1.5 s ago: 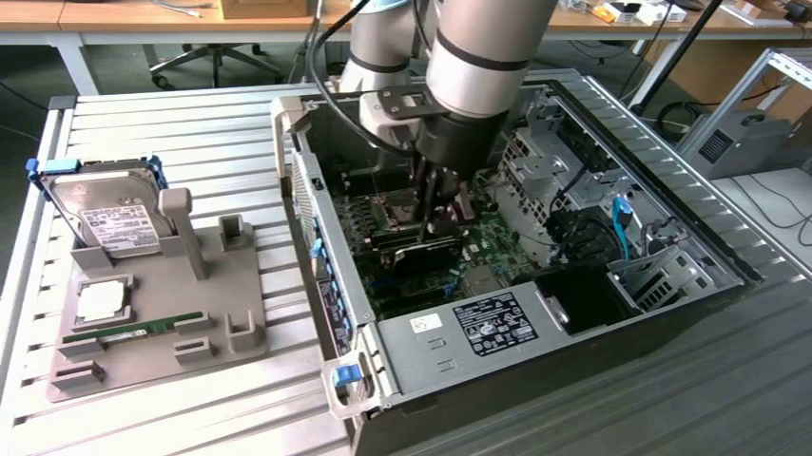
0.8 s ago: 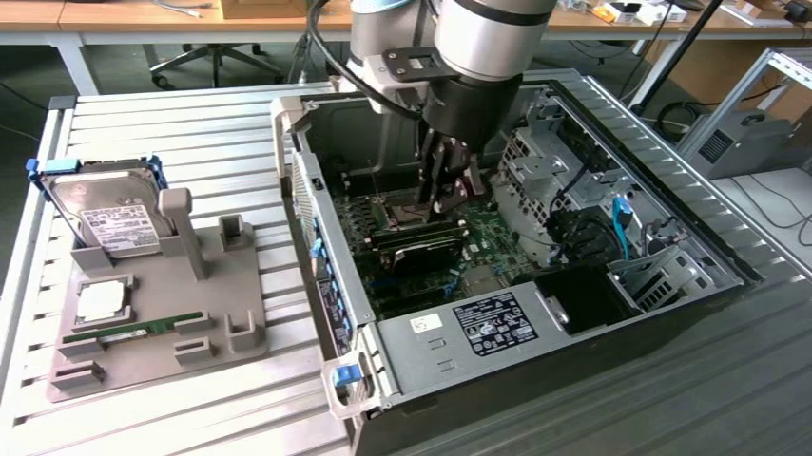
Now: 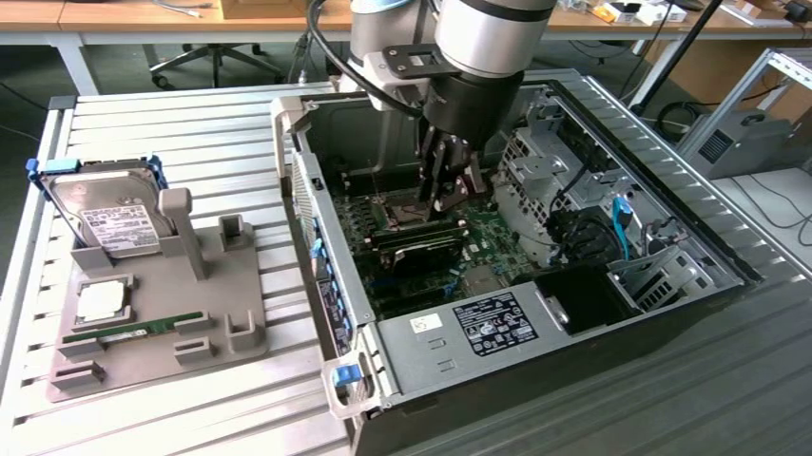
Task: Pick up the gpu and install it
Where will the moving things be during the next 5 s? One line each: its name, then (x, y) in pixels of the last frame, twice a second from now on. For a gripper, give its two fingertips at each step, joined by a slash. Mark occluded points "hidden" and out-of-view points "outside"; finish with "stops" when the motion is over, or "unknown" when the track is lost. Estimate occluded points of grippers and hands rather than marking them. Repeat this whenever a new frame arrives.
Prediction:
gripper: (427, 196)/(434, 213) (427, 196)/(434, 213) (427, 196)/(434, 213) (429, 202)/(431, 207) (430, 204)/(431, 204) (429, 210)/(429, 210) (416, 223)/(416, 223) (403, 232)/(404, 232) stops

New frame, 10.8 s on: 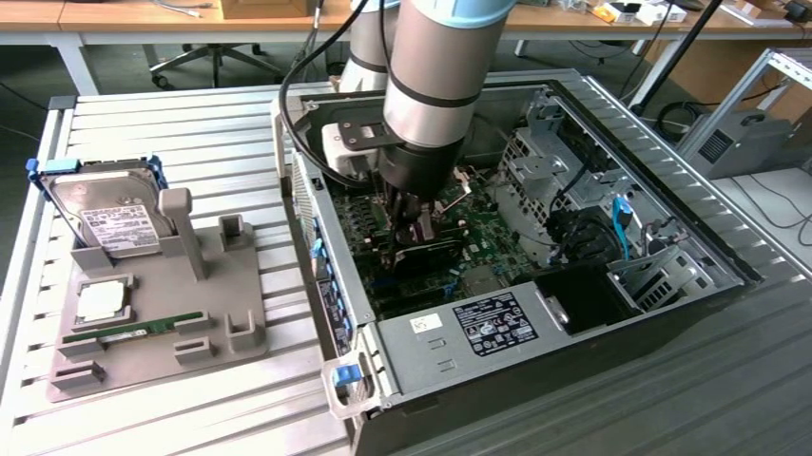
gripper: (395, 241)/(395, 242) (395, 241)/(395, 242) (395, 242)/(395, 242) (394, 242)/(395, 242) (395, 241)/(395, 242) (396, 236)/(396, 236) (397, 227)/(398, 227) (400, 217)/(400, 217) (400, 216)/(400, 216) (408, 214)/(408, 214) (420, 212)/(420, 212)

